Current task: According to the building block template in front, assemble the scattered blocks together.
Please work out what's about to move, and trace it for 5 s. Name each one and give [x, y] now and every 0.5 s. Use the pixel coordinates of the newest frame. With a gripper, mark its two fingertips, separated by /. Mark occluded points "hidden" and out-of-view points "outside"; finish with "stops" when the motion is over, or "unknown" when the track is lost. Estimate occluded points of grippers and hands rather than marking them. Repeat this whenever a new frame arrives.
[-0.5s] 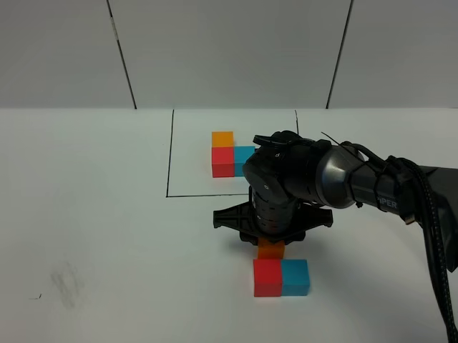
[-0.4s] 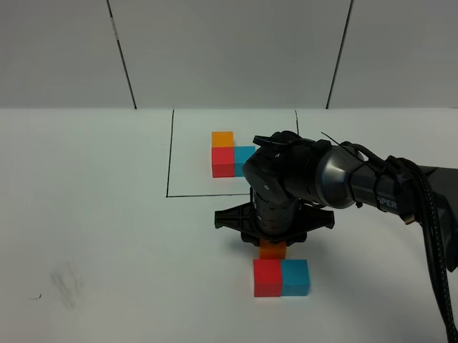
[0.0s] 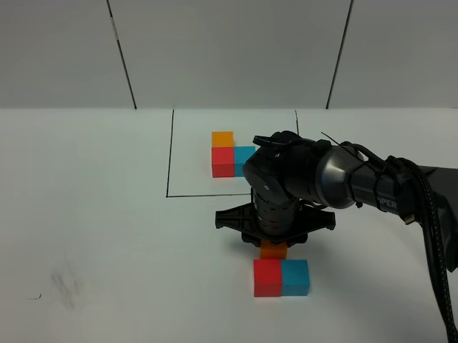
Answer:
orange cube: [273, 246] [271, 249] [268, 251] [267, 254] [269, 255] stops
black robot gripper: [258, 246]/[289, 246] [256, 249]/[286, 248] [253, 251]/[284, 251] [250, 255]/[285, 253] [245, 259]/[292, 254] [240, 263]/[299, 256] [279, 200]/[343, 180] outside outside outside outside

